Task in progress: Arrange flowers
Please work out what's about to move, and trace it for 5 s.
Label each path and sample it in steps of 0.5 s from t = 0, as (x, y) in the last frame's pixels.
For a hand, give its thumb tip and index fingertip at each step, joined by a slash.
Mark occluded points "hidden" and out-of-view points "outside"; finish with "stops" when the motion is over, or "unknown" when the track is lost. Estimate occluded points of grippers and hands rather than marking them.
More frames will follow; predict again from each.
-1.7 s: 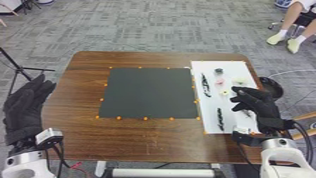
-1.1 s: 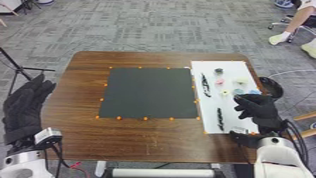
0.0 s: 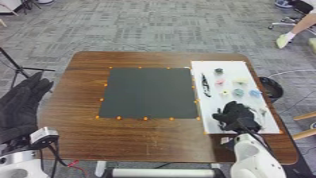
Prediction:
narrow dark green leafy sprig: (220, 119) (218, 121) (216, 122) (216, 122) (216, 122) (215, 122) (213, 123) (211, 123) stops
left robot hand: (27, 88)/(41, 73) (28, 88)/(42, 73) (28, 88)/(42, 73) (31, 88)/(45, 73) (32, 88)/(45, 73) (33, 88)/(46, 73) (35, 88)/(48, 73) stops
right robot hand: (221, 128)/(213, 116) (218, 127)/(213, 118) (215, 125)/(213, 121) (216, 125)/(212, 119) (220, 122)/(208, 115) (221, 130)/(211, 123) (219, 133)/(211, 126) (216, 131)/(211, 126) (215, 127)/(211, 123) (222, 116)/(216, 109) (223, 131)/(207, 122)

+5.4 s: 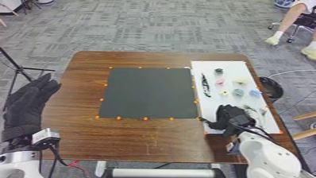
narrow dark green leafy sprig: (211, 124) (208, 126) (206, 128) (208, 126) (210, 125) (210, 127) (210, 127) (209, 128) (208, 129) (206, 129) (205, 127)
left robot hand: (37, 88)/(50, 74) (37, 88)/(50, 74) (37, 88)/(50, 74) (38, 87)/(51, 74) (39, 86)/(53, 73) (41, 84)/(55, 72) (42, 85)/(56, 72) (43, 85)/(57, 72) stops
right robot hand: (223, 135)/(209, 126) (215, 137)/(208, 132) (215, 137)/(209, 130) (217, 133)/(210, 127) (217, 122)/(210, 116) (220, 123)/(207, 115) (222, 134)/(205, 125) (220, 137)/(207, 129) (218, 138)/(209, 132) (215, 139)/(210, 133) (209, 136)/(206, 131)

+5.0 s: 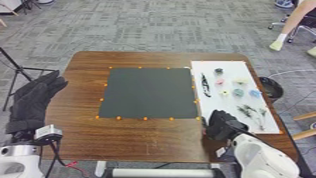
narrow dark green leafy sprig: (205, 127) (203, 127) (206, 117) (198, 106) (176, 100) (149, 94) (132, 106) (126, 110) (123, 113) (120, 116) (119, 117)
left robot hand: (45, 84)/(59, 71) (45, 84)/(59, 71) (45, 83)/(59, 70) (47, 84)/(61, 72) (43, 82)/(57, 70) (36, 76)/(48, 65) (44, 78)/(55, 67) (58, 91)/(69, 82) (62, 94)/(74, 84) stops
right robot hand: (209, 136)/(206, 131) (206, 136)/(203, 131) (210, 124)/(206, 120) (201, 111)/(197, 107) (177, 104)/(174, 100) (149, 99)/(146, 93) (133, 111)/(129, 107) (127, 115)/(124, 111) (125, 117)/(121, 112) (122, 118)/(117, 113) (123, 120)/(115, 107)

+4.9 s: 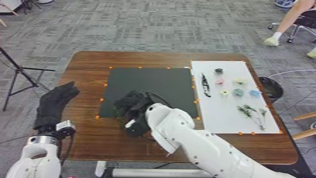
narrow dark green leafy sprig: (119, 117) (119, 117) (119, 117) (119, 117) (119, 117) (123, 114) stops
right robot hand: (121, 118)/(114, 104) (129, 129)/(119, 116) (130, 132)/(118, 120) (126, 130)/(113, 119) (123, 129)/(108, 118) (125, 123)/(109, 111) (127, 121)/(110, 105) (138, 122)/(122, 106) (147, 124)/(132, 108) (137, 125)/(120, 109) (137, 122)/(120, 106)

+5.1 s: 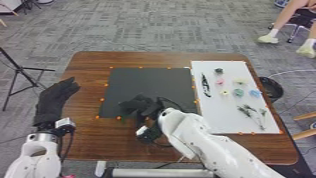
left robot hand: (62, 88)/(74, 78) (59, 89)/(71, 78) (60, 87)/(73, 77) (62, 87)/(75, 76) (60, 87)/(73, 76) (62, 86)/(75, 75) (63, 85)/(75, 75) (64, 85)/(76, 74) (49, 87)/(61, 76) (41, 90)/(55, 78) (44, 91)/(57, 80)
right robot hand: (137, 122)/(119, 105) (140, 135)/(121, 120) (131, 133)/(114, 117) (130, 125)/(114, 108) (131, 133)/(114, 117) (134, 129)/(119, 114) (131, 124)/(115, 109) (131, 122)/(114, 106) (136, 122)/(117, 102) (219, 98)/(203, 80) (260, 109)/(247, 95)

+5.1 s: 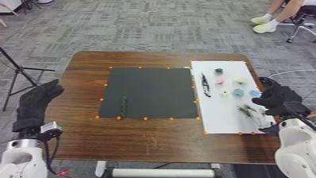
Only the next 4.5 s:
branched green sprig: (252, 117) (252, 117) (252, 117) (253, 110) (236, 101) (206, 96) (176, 91) (161, 91) (154, 93) (148, 96)
right robot hand: (266, 113)/(252, 100) (269, 120)/(254, 110) (261, 123)/(251, 117) (261, 118)/(254, 113) (245, 111)/(239, 105) (215, 106)/(208, 100) (184, 101)/(178, 95) (168, 101)/(162, 95) (160, 102)/(155, 96) (153, 104)/(149, 98)

